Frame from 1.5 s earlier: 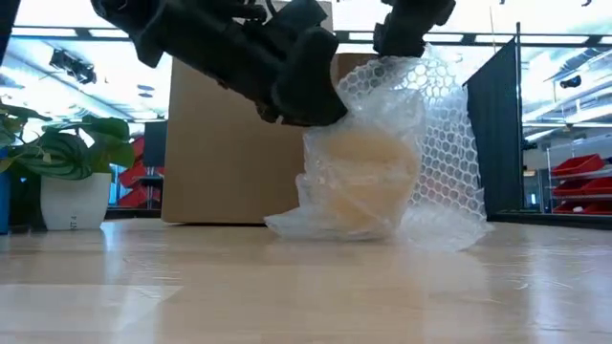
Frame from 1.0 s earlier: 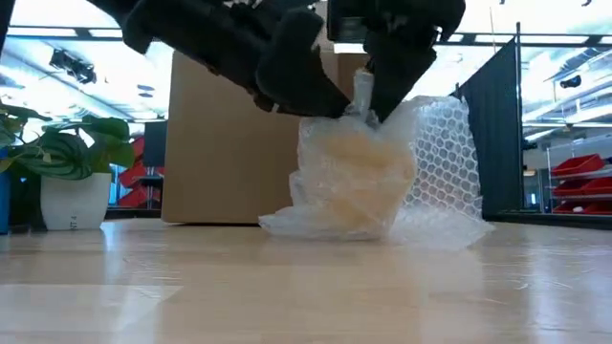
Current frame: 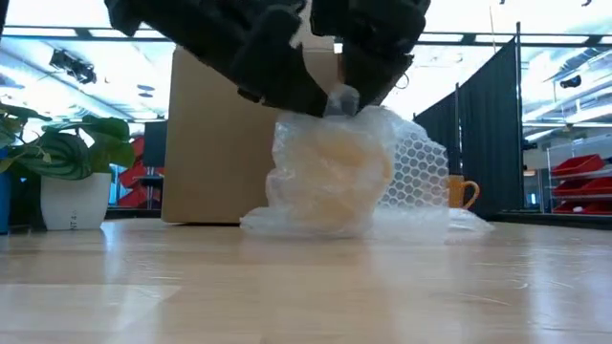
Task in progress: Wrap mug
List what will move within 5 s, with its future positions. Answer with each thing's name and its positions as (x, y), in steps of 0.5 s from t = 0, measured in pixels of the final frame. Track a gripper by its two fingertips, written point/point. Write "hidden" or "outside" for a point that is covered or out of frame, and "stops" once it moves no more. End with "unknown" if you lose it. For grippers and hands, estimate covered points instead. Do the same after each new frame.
orange mug: (338, 175) (333, 177) (328, 180) (325, 182) (326, 179) (329, 175) (361, 163) (399, 157) (418, 156) (415, 156) (407, 156)
bubble wrap sheet: (349, 174) (344, 176) (338, 179) (330, 182) (321, 180) (313, 177) (350, 171) (406, 169) (413, 168) (408, 167) (402, 167)
left gripper: (330, 109)/(322, 116) (317, 123)/(310, 128) (303, 137)/(297, 141) (287, 134)/(282, 138) (285, 144)/(279, 149) (291, 168)/(282, 175) (325, 172)/(315, 178) (361, 182)/(352, 188) (357, 150)/(348, 156) (323, 109)/(318, 115) (353, 170)/(348, 178)
right gripper: (355, 118)/(347, 115) (343, 128)/(335, 124) (330, 138)/(323, 134) (326, 152)/(318, 148) (336, 152)/(328, 148) (347, 144)/(338, 140) (370, 125)/(362, 121) (395, 114)/(386, 111) (415, 107)/(405, 104) (416, 107)/(406, 104) (410, 108)/(401, 105)

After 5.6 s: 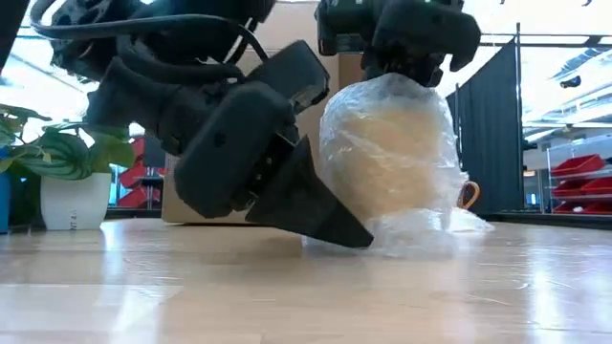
orange mug: (391, 162) (392, 171) (381, 174) (366, 177) (362, 174) (368, 172) (368, 172) (371, 173) stops
bubble wrap sheet: (390, 168) (391, 167) (380, 170) (364, 174) (360, 173) (366, 176) (368, 169) (370, 169) (373, 171) stops
left gripper: (373, 238)/(365, 246) (360, 239)/(353, 246) (339, 217)/(331, 224) (313, 186)/(306, 193) (341, 77)/(333, 83) (364, 105)/(354, 113) (363, 110)/(351, 117) stops
right gripper: (398, 118)/(388, 116) (402, 123)/(392, 119) (392, 130)/(383, 126) (377, 139)/(368, 135) (377, 137)/(368, 133) (384, 131)/(375, 128) (386, 93)/(378, 90) (387, 100)/(380, 97) (397, 113)/(388, 110) (402, 91)/(394, 85) (373, 69)/(363, 72)

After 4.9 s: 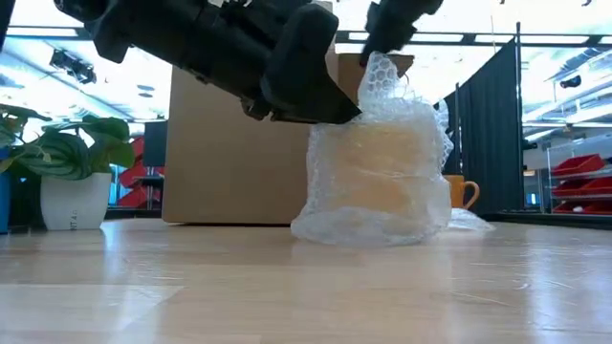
orange mug: (375, 173) (375, 174) (370, 176) (376, 172) (378, 170) (378, 171) (377, 172) (372, 172) (358, 173) stops
bubble wrap sheet: (375, 166) (375, 177) (368, 182) (372, 179) (374, 177) (373, 176) (372, 175) (371, 174) (361, 176) stops
left gripper: (361, 113)/(350, 120) (359, 114)/(347, 121) (314, 62)/(305, 68) (339, 91)/(331, 99) (348, 106)/(339, 114) (346, 109)/(336, 118) (343, 112)/(333, 122) (341, 112)/(330, 122) (336, 105)/(322, 118) (325, 88)/(315, 98) (304, 92)/(296, 100)
right gripper: (372, 62)/(362, 65) (380, 127)/(370, 123) (375, 148)/(365, 144) (381, 134)/(371, 131) (387, 126)/(378, 122) (397, 120)/(388, 116) (406, 113)/(398, 109) (399, 114)/(391, 110) (383, 127)/(373, 122) stops

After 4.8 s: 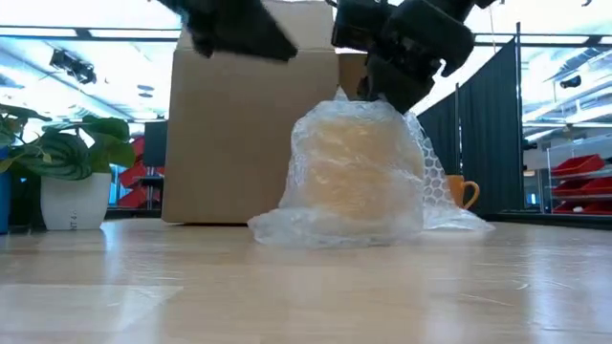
orange mug: (359, 174) (364, 172) (393, 175) (397, 176) stops
bubble wrap sheet: (360, 177) (365, 175) (393, 178) (400, 174) (405, 171) (406, 174) (406, 174) (406, 173) (405, 172) stops
left gripper: (297, 53)/(289, 60) (314, 151)/(307, 160) (336, 158)/(329, 166) (337, 161)/(330, 168) (336, 164)/(329, 171) (332, 168)/(325, 175) (332, 168)/(326, 174) (333, 167)/(326, 174) stops
right gripper: (382, 129)/(372, 124) (384, 119)/(375, 116) (405, 138)/(396, 133) (401, 121)/(392, 116) (394, 111)/(385, 106) (384, 127)/(376, 122) (394, 115)/(386, 113) (404, 103)/(396, 103) (407, 111)/(399, 110) (404, 138)/(395, 134) (405, 142)/(395, 139)

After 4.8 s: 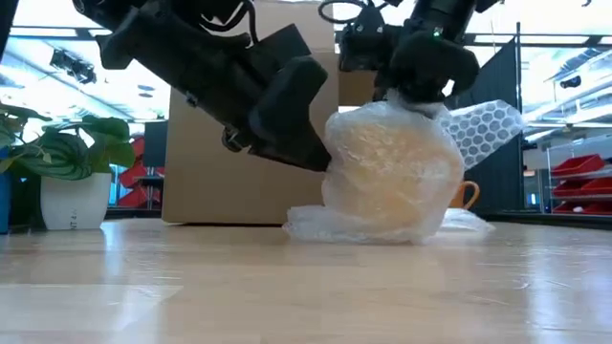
bubble wrap sheet: (402, 172) (400, 170) (399, 168) (398, 166) (401, 167) (417, 155) (418, 155) (413, 158) (406, 162) (402, 167) (399, 172)
left gripper: (334, 162)/(327, 171) (332, 164)/(326, 172) (331, 165)/(324, 173) (330, 166)/(323, 174) (332, 164)/(325, 172) (333, 164)/(326, 172) (333, 165)/(326, 173) (333, 163)/(327, 172) (335, 162)/(328, 172) (341, 171)/(333, 181) (347, 179)/(338, 188)
right gripper: (406, 143)/(397, 140) (403, 141)/(393, 137) (399, 139)/(389, 135) (395, 137)/(385, 133) (396, 139)/(386, 135) (403, 101)/(394, 97) (402, 76)/(394, 70) (403, 80)/(394, 74) (403, 98)/(394, 92) (397, 124)/(388, 118) (393, 144)/(384, 138)

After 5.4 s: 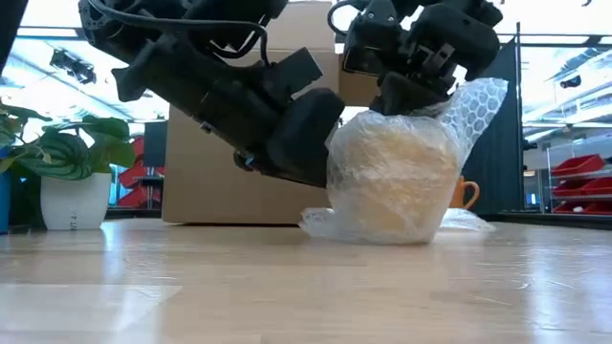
orange mug: (396, 183) (404, 178) (401, 180) (396, 181) (397, 182) (401, 182) (388, 185) (379, 189) (377, 188) (380, 110) hidden
bubble wrap sheet: (402, 171) (411, 165) (406, 167) (400, 169) (400, 169) (406, 167) (390, 176) (376, 183) (370, 182) (364, 123) (325, 42)
left gripper: (348, 180)/(338, 189) (338, 140)/(333, 146) (341, 144)/(335, 150) (341, 145)/(335, 152) (341, 146)/(335, 153) (342, 148)/(337, 156) (339, 149)/(335, 156) (337, 150)/(332, 157) (336, 57)/(321, 68) outside outside
right gripper: (395, 142)/(385, 137) (396, 125)/(386, 119) (399, 127)/(389, 121) (397, 132)/(388, 127) (404, 117)/(395, 111) (417, 87)/(409, 80) (387, 156)/(382, 120) (373, 167)/(368, 137) (369, 166)/(367, 135) (381, 63)/(379, 40) outside

